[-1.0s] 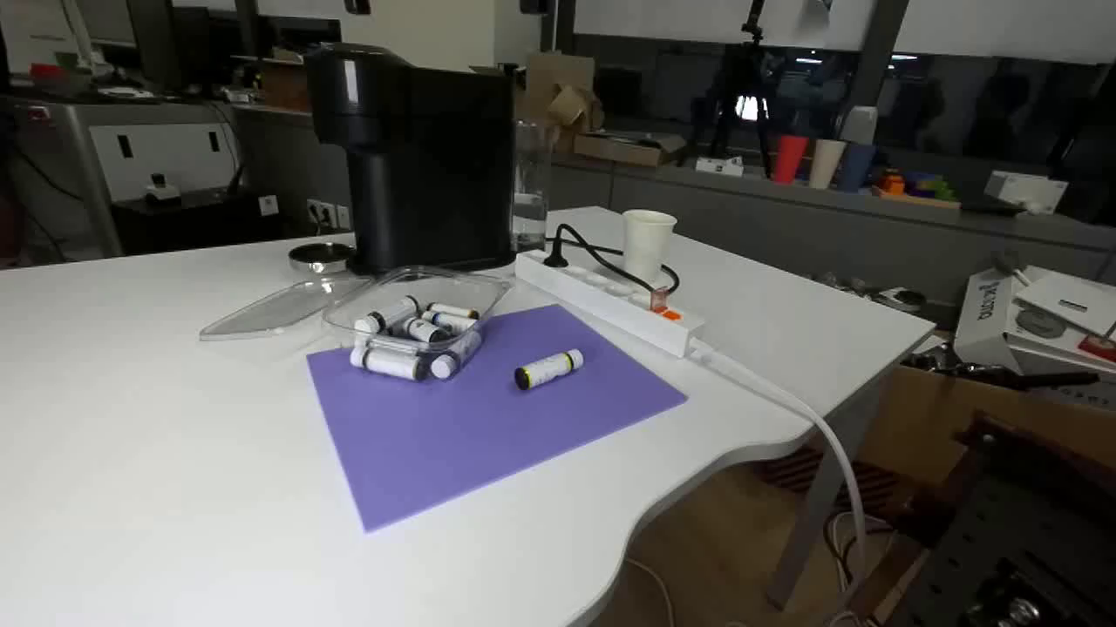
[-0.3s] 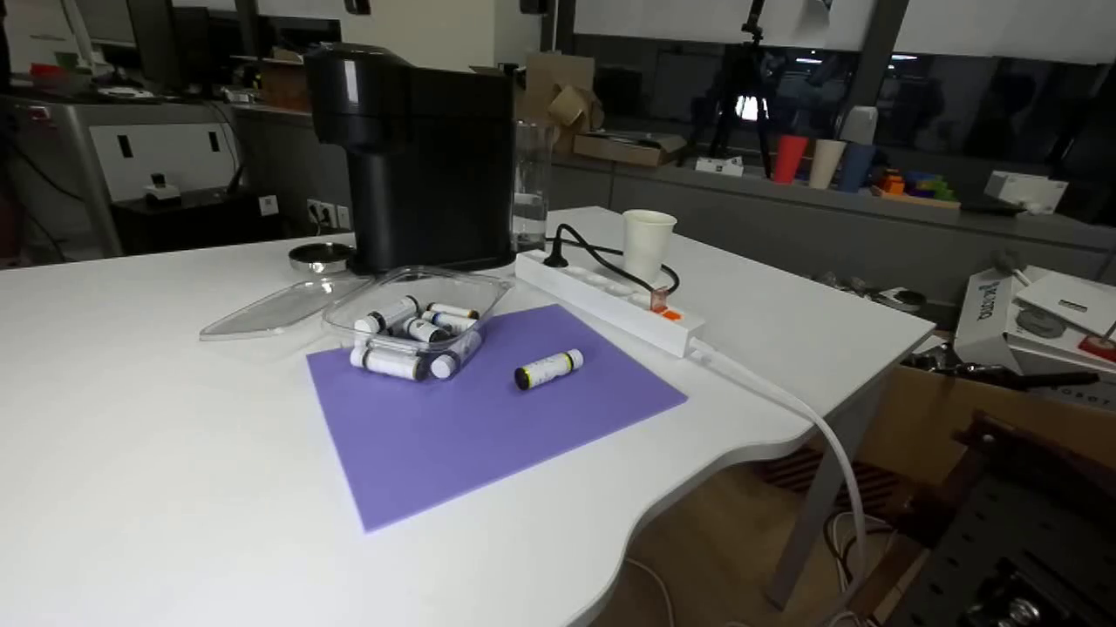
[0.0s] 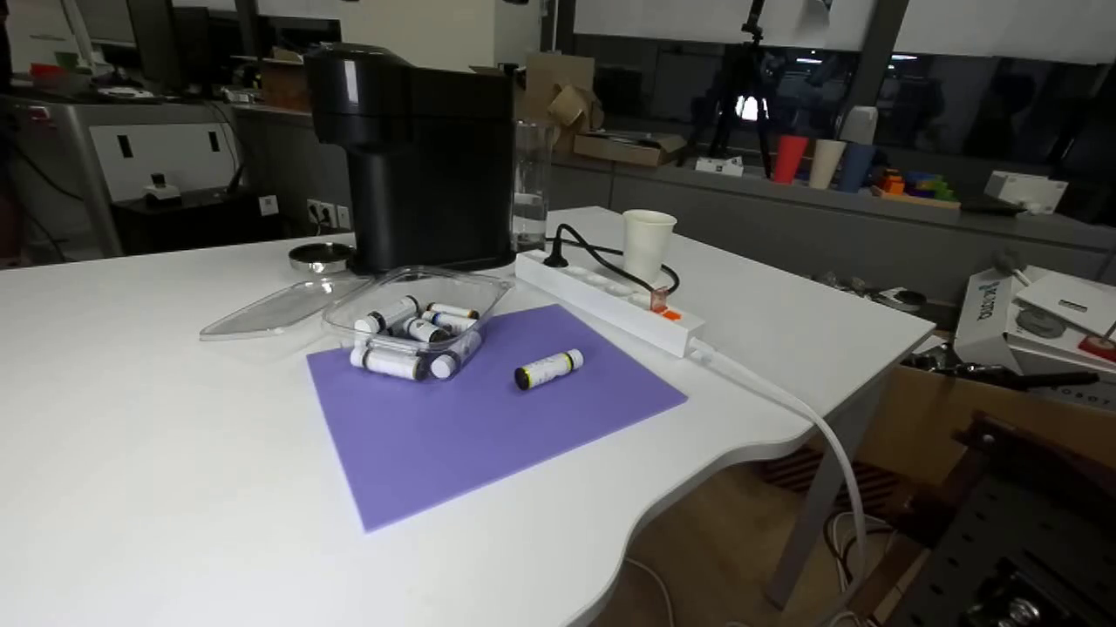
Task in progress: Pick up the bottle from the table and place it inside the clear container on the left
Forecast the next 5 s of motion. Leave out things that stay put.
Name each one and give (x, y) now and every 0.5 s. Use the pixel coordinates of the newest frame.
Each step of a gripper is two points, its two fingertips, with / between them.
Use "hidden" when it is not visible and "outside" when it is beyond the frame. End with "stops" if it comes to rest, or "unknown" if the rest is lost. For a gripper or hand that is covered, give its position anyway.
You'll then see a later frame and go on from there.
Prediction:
small white bottle with yellow bands: (549, 369) (549, 369) (549, 369) (549, 369) (549, 369) (549, 369) (549, 369) (549, 369) (551, 371) (549, 350) (543, 271)
gripper: outside (515, 44)/(422, 55) (497, 123)/(446, 143) (491, 136)/(453, 156) (507, 214)/(513, 242) (553, 273)/(582, 308) (557, 307)/(581, 349) (557, 338)/(578, 377) (552, 362)/(561, 379) (551, 347)/(556, 360) (548, 267)/(550, 278)

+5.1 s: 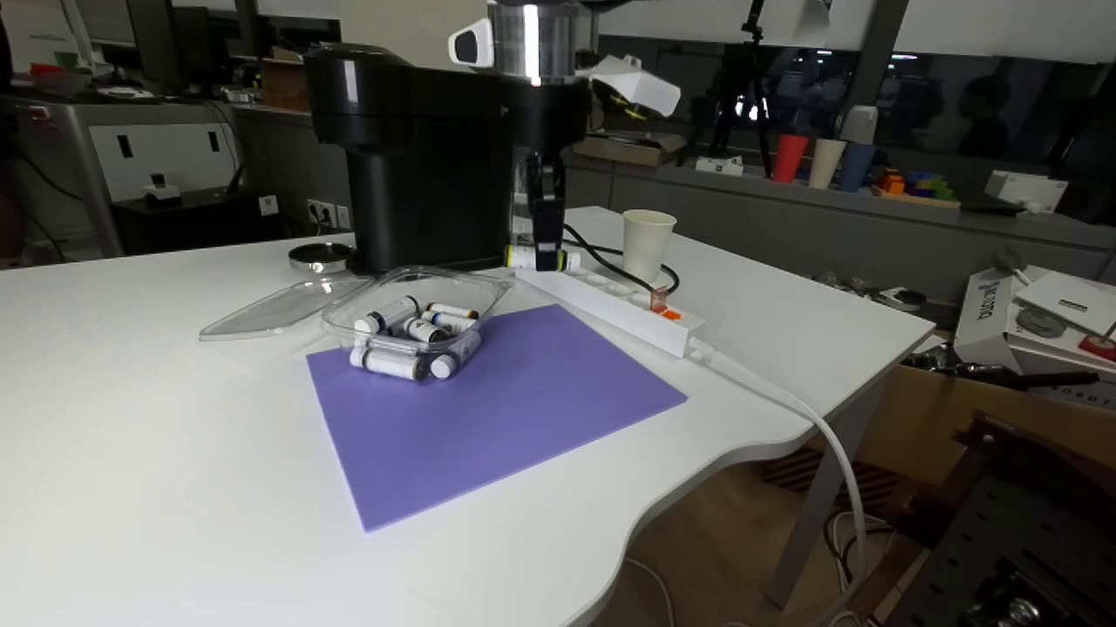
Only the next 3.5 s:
small white bottle with yellow bands: (542, 260) (509, 249) (476, 239) (460, 269) (452, 284) (445, 295) (447, 311) (448, 315)
gripper: (544, 256)/(546, 267) (511, 214)/(509, 224) (481, 237)/(477, 247) (466, 268)/(461, 279) (459, 281)/(454, 292) (452, 293)/(448, 304) (451, 283)/(439, 310) (442, 241)/(412, 278)

